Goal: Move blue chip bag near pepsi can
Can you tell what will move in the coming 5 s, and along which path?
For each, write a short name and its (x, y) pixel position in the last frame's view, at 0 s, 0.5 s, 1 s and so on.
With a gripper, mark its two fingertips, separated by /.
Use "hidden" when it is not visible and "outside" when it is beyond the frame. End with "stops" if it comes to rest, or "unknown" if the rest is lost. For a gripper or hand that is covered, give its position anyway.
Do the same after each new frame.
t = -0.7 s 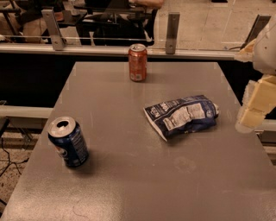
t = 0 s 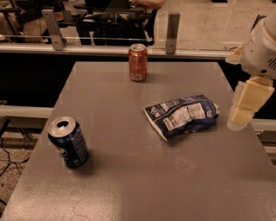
blue chip bag: (181, 117) (181, 117) (181, 117) (181, 117) (180, 119) (176, 122) (160, 128) (141, 139) (127, 146) (120, 151) (120, 155)
blue pepsi can: (69, 142) (69, 142) (69, 142) (69, 142) (69, 142) (69, 142) (69, 142) (69, 142) (63, 143) (57, 143) (56, 143)
robot gripper: (234, 127)/(227, 61) (219, 132)/(210, 72) (207, 137)/(198, 81) (198, 137)/(190, 91) (192, 129)/(186, 103) (185, 123)/(182, 111) (169, 125)/(167, 115) (151, 132)/(147, 122) (137, 139)/(134, 127) (130, 143)/(127, 131) (137, 155)/(124, 121)

